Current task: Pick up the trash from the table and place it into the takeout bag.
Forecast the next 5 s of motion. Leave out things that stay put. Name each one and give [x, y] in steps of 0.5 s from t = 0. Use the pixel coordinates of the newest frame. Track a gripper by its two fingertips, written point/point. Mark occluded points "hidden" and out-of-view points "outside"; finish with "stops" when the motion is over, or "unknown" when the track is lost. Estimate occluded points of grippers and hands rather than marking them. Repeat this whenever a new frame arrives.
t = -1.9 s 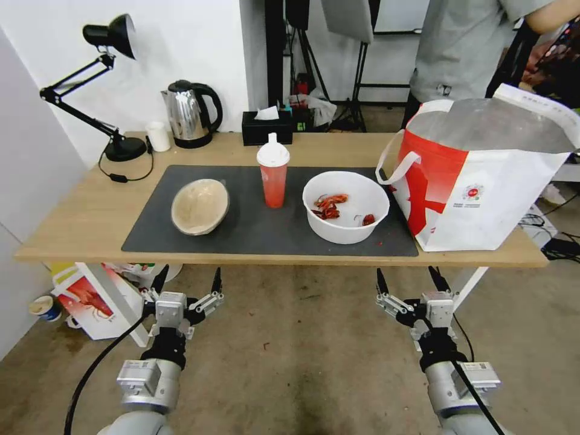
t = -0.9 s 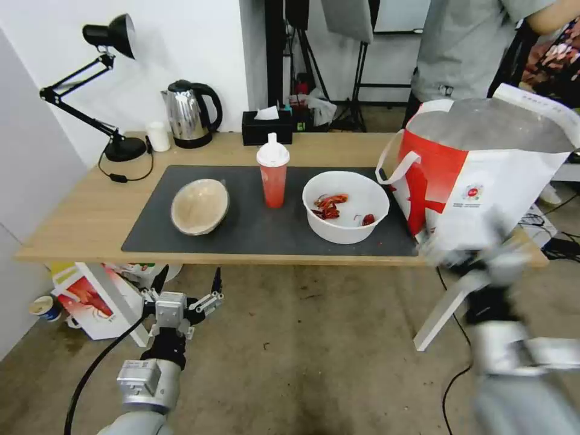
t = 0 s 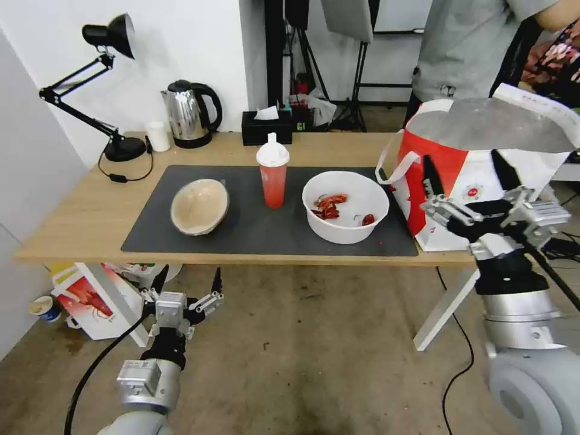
right gripper: [426, 155]/[494, 150] [408, 147]/[468, 139] [385, 139]/[436, 113] [370, 154]/[410, 126] [354, 169]/[385, 139] [339, 185]/[359, 152] [337, 197]/[351, 163] [335, 209]/[344, 173] [338, 223]/[342, 188] [345, 229]/[347, 195] [341, 226]/[344, 194]

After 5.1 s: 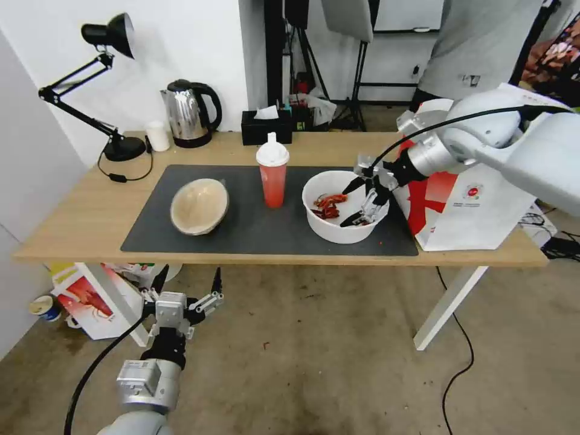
white plastic bowl with crayfish shells: [345, 207] [345, 207] [345, 207] [345, 207] [345, 207] [345, 207] [345, 207] [341, 205] [336, 203] [334, 202] [340, 199]
right gripper: [340, 226]/[343, 193] [337, 225]/[339, 193] [334, 225]/[336, 194] [331, 227]/[333, 197] [327, 232]/[330, 203] [324, 240]/[325, 211] [322, 242]/[323, 216] [323, 238]/[325, 219] [325, 234]/[327, 222] [327, 229]/[329, 223] [333, 223]/[334, 217]

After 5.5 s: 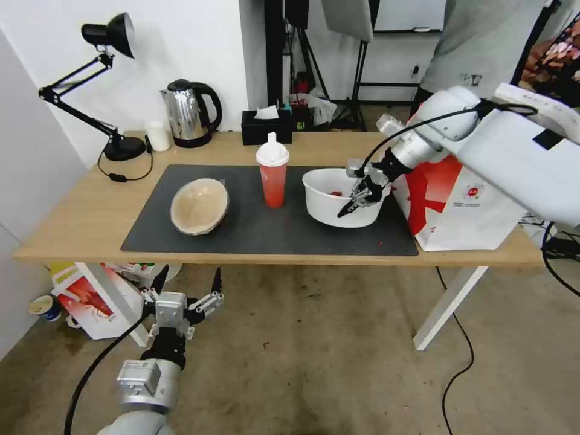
white plastic bowl with crayfish shells: [345, 197] [342, 180] [336, 157] [351, 124] [373, 92] [397, 70] [421, 81] [446, 92] [471, 94] [486, 92] hidden
right gripper: [338, 217]/[340, 211] [335, 200]/[337, 195] [330, 177]/[332, 171] [342, 144]/[343, 140] [363, 112]/[365, 107] [386, 90]/[388, 86] [409, 101]/[410, 96] [433, 113]/[434, 108] [457, 116]/[458, 112] [472, 116]/[473, 109] [473, 122]/[474, 104]

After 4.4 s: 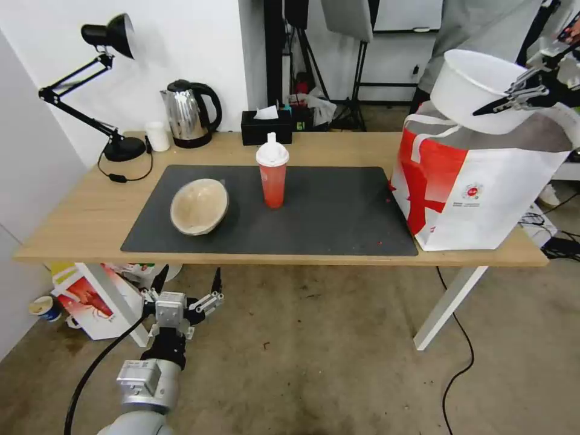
right gripper: [472, 114]/[473, 110] [472, 121]/[473, 107] [474, 125]/[477, 92] [412, 49]/[440, 26] [379, 14]/[435, 0] [413, 56]/[484, 36] [451, 96]/[541, 83] [446, 156]/[530, 158] [413, 196]/[490, 199] [400, 224]/[477, 228] [389, 240]/[464, 239]

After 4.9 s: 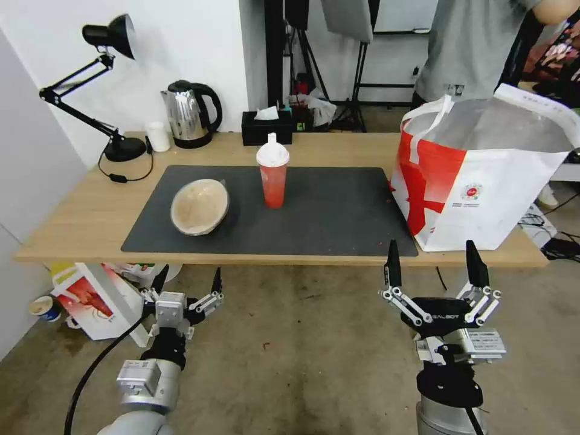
right gripper: [393, 240]/[469, 240] [371, 237]/[442, 232] [348, 228]/[412, 217] [323, 194]/[371, 177] [304, 185]/[345, 171] [290, 187]/[327, 173] [276, 188]/[312, 176] [271, 192]/[304, 180] [274, 182]/[306, 170] [268, 182]/[300, 171] [266, 180]/[298, 170]

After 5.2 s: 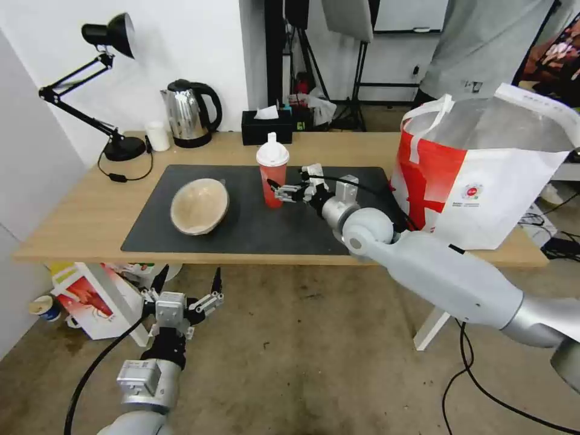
red drink cup with white lid: [273, 173] [273, 173] [273, 173] [281, 170] [290, 167] [301, 165] [315, 163] [325, 147] [351, 112] [389, 68] [435, 40]
right gripper: [266, 179]/[298, 169] [267, 182]/[297, 172] [264, 181]/[288, 173] [276, 177]/[296, 170] [288, 172]/[304, 167] [302, 170]/[314, 165] [318, 171]/[328, 163] [329, 158]/[341, 148] [353, 125]/[367, 116] [388, 83]/[405, 73] [432, 51]/[451, 42]

